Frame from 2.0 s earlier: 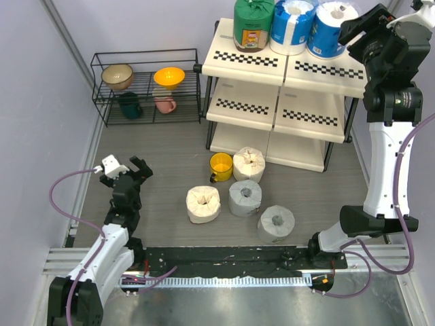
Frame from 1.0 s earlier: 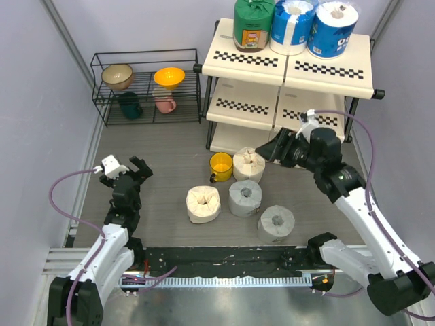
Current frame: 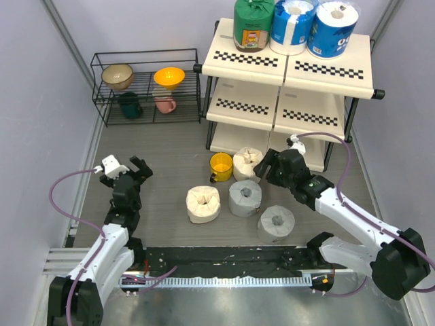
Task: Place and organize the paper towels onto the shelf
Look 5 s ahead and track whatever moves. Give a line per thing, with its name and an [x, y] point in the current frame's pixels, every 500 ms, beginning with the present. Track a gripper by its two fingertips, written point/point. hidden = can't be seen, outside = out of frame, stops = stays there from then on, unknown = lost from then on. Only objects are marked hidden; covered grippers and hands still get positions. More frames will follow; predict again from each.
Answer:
cream wrapped paper roll: [249, 165] [249, 165] [248, 165] [250, 165] [258, 159] [278, 135] [306, 116] [306, 108] [283, 102] [262, 106] [261, 104]
robot's right gripper: [255, 169]/[270, 175] [253, 161]/[269, 168] [251, 162]/[266, 169] [252, 162]/[263, 167] [265, 159]/[273, 162] [287, 131]/[296, 134] [311, 118]/[321, 123] [308, 107]/[316, 113] [290, 99]/[298, 104] [271, 106]/[279, 110] [269, 103]/[277, 107]

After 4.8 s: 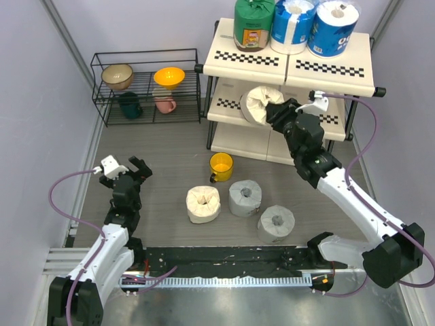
cream wrapped paper roll: [262, 105] [260, 101] [259, 100] [252, 92] stops
cream wrapped paper roll: [203, 204] [203, 204] [203, 204] [203, 204] [203, 204] [203, 204] [203, 204] [205, 203] [239, 150] [271, 125] [290, 111]
robot's right gripper: [271, 105]/[279, 109] [267, 102]/[276, 106] [265, 99]/[282, 107] [272, 94]/[289, 102] [212, 150]/[231, 147] [211, 190]/[230, 188] [206, 198]/[222, 196] [208, 199]/[216, 198] [246, 148]/[255, 148] [286, 121]/[296, 124] [299, 110]/[309, 114]

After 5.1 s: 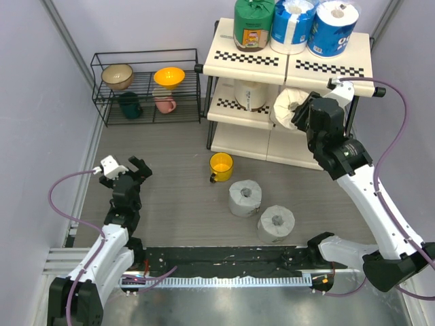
cream wrapped paper roll: [293, 109] [296, 105] [298, 103] [297, 101] [298, 99] stops
robot's left gripper: [121, 172]/[141, 159] [121, 172]/[141, 159] [121, 172]/[140, 159] [121, 172]/[140, 159] [121, 172]/[141, 160] [116, 183]/[133, 166] [122, 183]/[139, 167] [146, 173]/[163, 160] [173, 152]/[193, 149] [210, 132]/[232, 132] [218, 109]/[239, 102]
robot's right gripper: [300, 109]/[310, 112] [305, 104]/[313, 109] [306, 103]/[314, 108] [303, 101]/[317, 108] [317, 101]/[333, 112] [314, 127]/[329, 136] [305, 144]/[319, 151] [305, 149]/[317, 157] [309, 149]/[320, 158] [310, 153]/[321, 162] [313, 154]/[324, 163]

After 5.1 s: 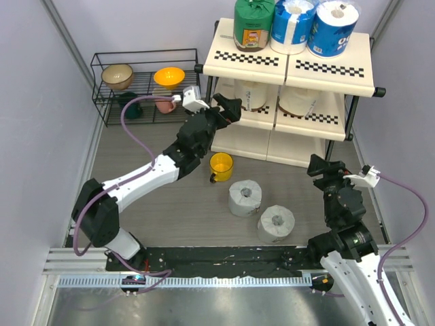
robot's left gripper: [219, 106]/[240, 99] [226, 106]/[244, 96] [231, 94]/[245, 81] [232, 90]/[246, 77] [236, 90]/[249, 77] [230, 83]/[242, 69] [228, 75]/[240, 60] [233, 74]/[245, 59] [237, 74]/[249, 60] [242, 76]/[252, 63] [244, 77]/[254, 64]
robot's right gripper: [313, 155]/[325, 164] [319, 155]/[331, 164] [320, 155]/[332, 165] [324, 156]/[336, 166] [325, 156]/[337, 166] [327, 156]/[339, 166] [328, 156]/[340, 167] [328, 157]/[341, 167] [330, 157]/[342, 168] [331, 158]/[344, 168] [333, 158]/[346, 169]

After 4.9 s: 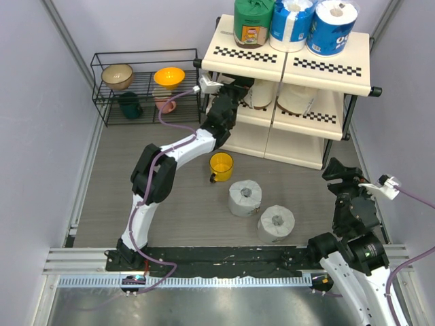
robot's left gripper: [243, 77]/[253, 63] [247, 79]/[258, 66] [247, 79]/[258, 66] [237, 81]/[247, 67] [224, 95]/[233, 83] [203, 113]/[219, 105] [166, 158]/[188, 154] [156, 169]/[179, 167] [152, 172]/[176, 171] stops
robot's right gripper: [333, 158]/[346, 169] [333, 158]/[346, 169] [333, 158]/[346, 169] [333, 158]/[346, 169] [332, 158]/[345, 169] [330, 158]/[343, 169] [295, 153]/[310, 159] [259, 172]/[275, 173] [246, 182]/[266, 181] [248, 192]/[268, 191] [249, 192]/[259, 192]

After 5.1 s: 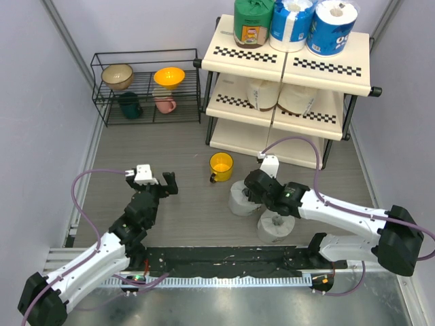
grey wrapped paper roll: [245, 198] [267, 172] [264, 156] [256, 148] [251, 141] [248, 136] [247, 134] [257, 125] stops
robot's right gripper: [252, 191]/[259, 191] [277, 167]/[285, 169] [271, 152]/[279, 154] [261, 143]/[268, 145] [254, 135]/[262, 136] [253, 132]/[261, 134] [249, 131]/[264, 134] [255, 126]/[271, 130] [262, 137]/[282, 141] [275, 176]/[297, 183] [284, 206]/[302, 216]

